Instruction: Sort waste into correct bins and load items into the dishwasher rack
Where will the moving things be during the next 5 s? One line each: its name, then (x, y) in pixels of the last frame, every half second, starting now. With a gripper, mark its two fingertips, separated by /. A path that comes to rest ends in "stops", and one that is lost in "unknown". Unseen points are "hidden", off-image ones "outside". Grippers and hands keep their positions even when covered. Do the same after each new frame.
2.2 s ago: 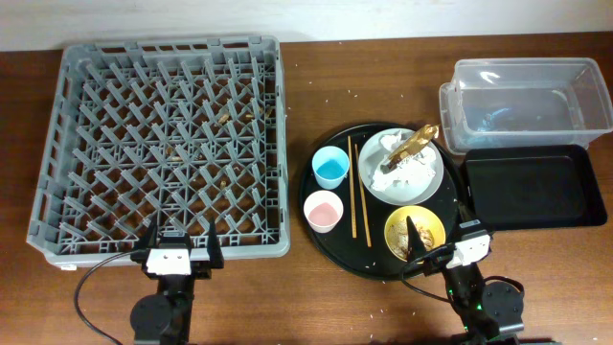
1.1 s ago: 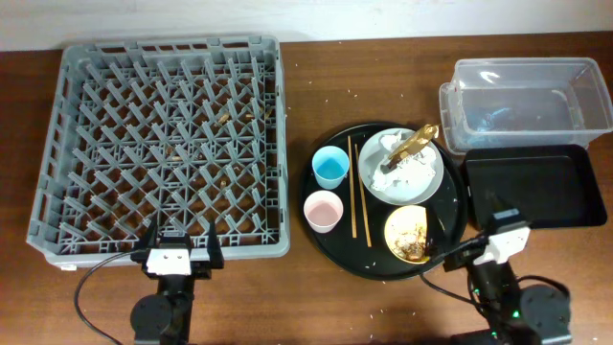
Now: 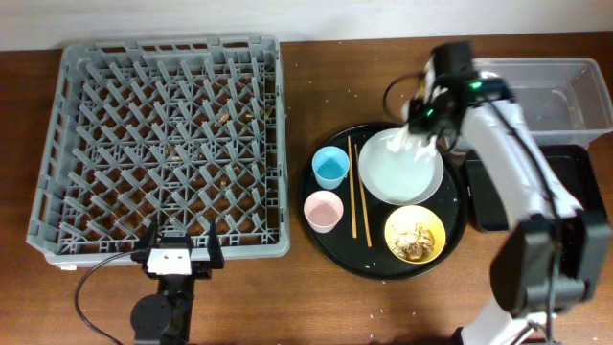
pink cup: (323, 211) (323, 211) (323, 211) (318, 200) (318, 200) (318, 200) (318, 200) (318, 200) (317, 192) (325, 129) (312, 139)
yellow bowl: (415, 234) (415, 234) (415, 234) (459, 202) (498, 161) (514, 157) (482, 184) (406, 242) stops
crumpled white napkin: (415, 128) (488, 108) (497, 105) stops
gold wrapper: (424, 100) hidden (541, 126) stops
rice and nut shell scraps: (413, 241) (413, 241) (413, 241) (462, 208) (504, 182) (508, 195) stops
robot's left gripper: (158, 219)/(211, 219) (158, 219)/(211, 219) (158, 219)/(211, 219) (158, 219)/(211, 219) (159, 219)/(211, 219) (159, 219)/(211, 219) (159, 219)/(211, 219) (159, 219)/(211, 219) (157, 217)/(210, 217) (301, 137)/(307, 125) (304, 156)/(303, 139)
robot's right gripper: (426, 120)/(427, 120) (477, 92)/(521, 111) (381, 239)/(398, 239) (427, 197)/(428, 197) (509, 150)/(509, 150) (521, 150)/(521, 150) (470, 160)/(470, 160) (366, 232)/(382, 233) (330, 202)/(331, 202) (349, 123)/(349, 123) (314, 147)/(314, 147)

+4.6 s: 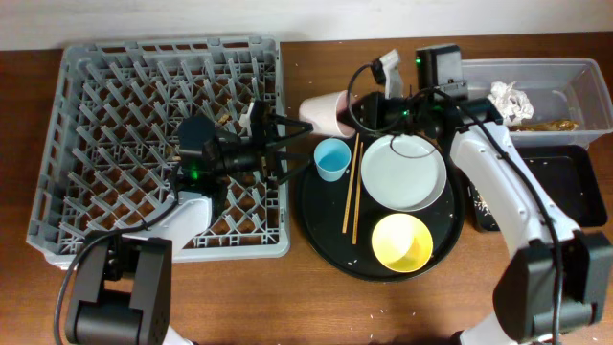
pink cup: (328, 114) (308, 146) (302, 148) (293, 141) (275, 166) (257, 191) (257, 200) stops
blue cup: (331, 159) (331, 159) (331, 159) (331, 159) (331, 159) (331, 159) (331, 159) (309, 116) (284, 115) (267, 133) (257, 141)
robot's left gripper: (311, 157)/(311, 129) (304, 157)/(303, 143) (299, 154)/(298, 140) (291, 147)/(289, 142) (236, 88)/(237, 72) (232, 185)/(261, 183) (215, 164)/(253, 155) (252, 126)/(267, 112) (284, 127)/(287, 121) (229, 112)/(262, 112) (236, 133)/(278, 135)
robot's right gripper: (339, 116)/(339, 116) (312, 147)/(312, 147) (307, 151)/(307, 151) (307, 146)/(312, 150) (349, 127)/(361, 136) (391, 141)/(431, 143) (339, 149)/(367, 150) (351, 97)/(351, 97) (289, 116)/(289, 116) (351, 130)/(376, 135) (370, 135)/(397, 141)

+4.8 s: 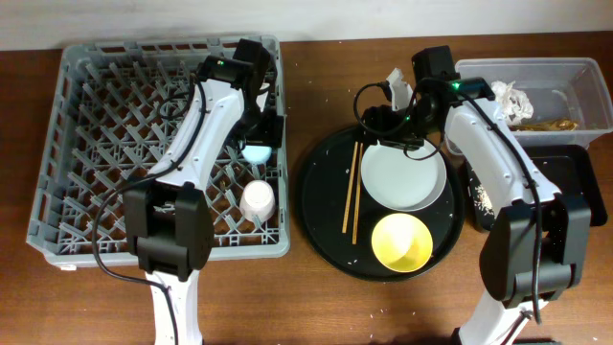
pink cup: (258, 201) (259, 195) (260, 188) (262, 185) (262, 186) hidden hidden hidden (255, 207) stops
blue cup: (257, 145) (258, 136) (257, 129) (254, 126) hidden hidden (255, 142) stops
robot's left gripper: (241, 144)/(275, 146) (254, 147)/(267, 148) (253, 125)/(269, 128) (280, 140)/(293, 140) (280, 160)/(282, 160) (283, 122)/(316, 123) (361, 148)/(383, 154) (365, 161)/(375, 164) (358, 159)/(363, 160) (363, 154)/(363, 154) (166, 10)/(166, 10)
robot's right gripper: (354, 137)/(379, 141) (403, 125)/(435, 130) (405, 125)/(437, 130) (406, 125)/(439, 130) (408, 127)/(441, 131) (411, 125)/(447, 131) (464, 113)/(501, 129) (465, 115)/(502, 131) stops

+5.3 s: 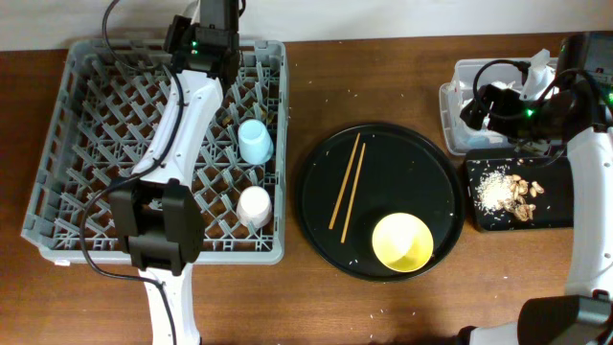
yellow bowl: (402, 242) (402, 242) (402, 242) (397, 226) (233, 8) (238, 44) (251, 61) (261, 72) stops
wooden chopstick: (345, 181) (345, 181) (345, 181) (345, 181) (345, 181) (345, 181) (345, 181) (345, 181) (345, 181) (325, 177) (245, 157)
robot's left gripper: (178, 34)/(178, 34) (231, 56)/(252, 67) (382, 202)/(401, 216) (380, 216)/(380, 216) (212, 22)/(212, 22) (219, 42)/(219, 42) (236, 54)/(249, 61) (260, 57)/(298, 74) (333, 157)/(356, 166) (344, 163)/(353, 168) (337, 122)/(337, 122)

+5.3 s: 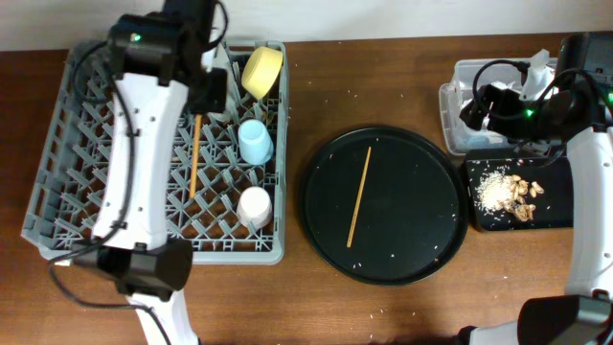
wooden chopstick: (196, 145) hidden (228, 174) stops
wooden chopstick: (359, 196) (359, 196) (359, 196) (309, 176) (226, 142) (217, 181) (223, 187) stops
robot's left gripper: (205, 107)/(205, 107) (206, 147)/(226, 148) (356, 169)/(370, 175) (361, 174)/(361, 174) (247, 98)/(247, 98) (219, 156)/(219, 156) (178, 113)/(212, 111) (130, 127)/(195, 119) (131, 127)/(196, 120) (132, 127)/(196, 119) (116, 214)/(168, 194)
robot's right gripper: (462, 115)/(506, 133) (462, 115)/(506, 133) (462, 115)/(506, 134) (462, 115)/(506, 133) (462, 115)/(506, 133) (462, 115)/(506, 133) (462, 115)/(506, 133) (457, 114)/(502, 131) (436, 197)/(485, 195) (430, 208)/(475, 209) (430, 207)/(475, 209)

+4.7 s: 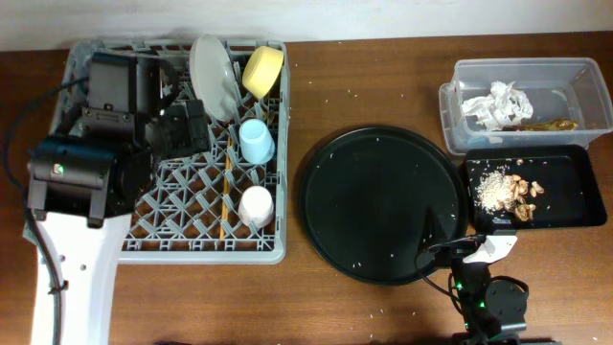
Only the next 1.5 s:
robot's left gripper: (130, 129)/(195, 122) (125, 226)/(177, 210) (139, 226)/(190, 215) unknown

